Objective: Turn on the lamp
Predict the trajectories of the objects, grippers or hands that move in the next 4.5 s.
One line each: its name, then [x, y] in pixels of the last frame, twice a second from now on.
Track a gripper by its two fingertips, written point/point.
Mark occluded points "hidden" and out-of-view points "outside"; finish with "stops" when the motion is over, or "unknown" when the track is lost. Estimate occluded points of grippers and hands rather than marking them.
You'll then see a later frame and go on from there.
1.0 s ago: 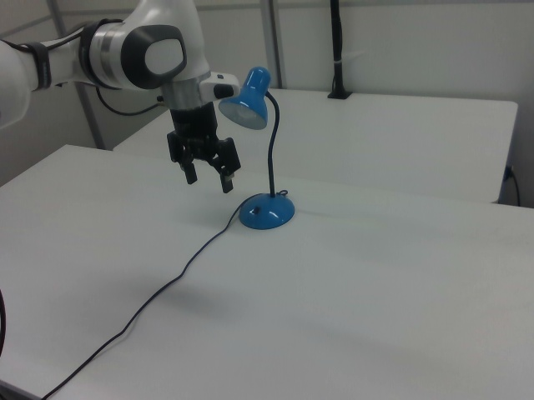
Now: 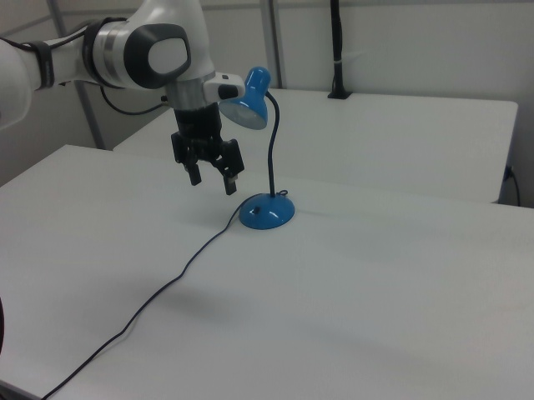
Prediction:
gripper: [231, 193]/[199, 184] [229, 187]/[219, 185] [239, 191]/[239, 191] [250, 197]/[250, 197] [254, 206]/[253, 206] [257, 206]/[256, 206] [257, 203]/[257, 203] [239, 190]/[237, 189] [221, 193]/[205, 188] unknown

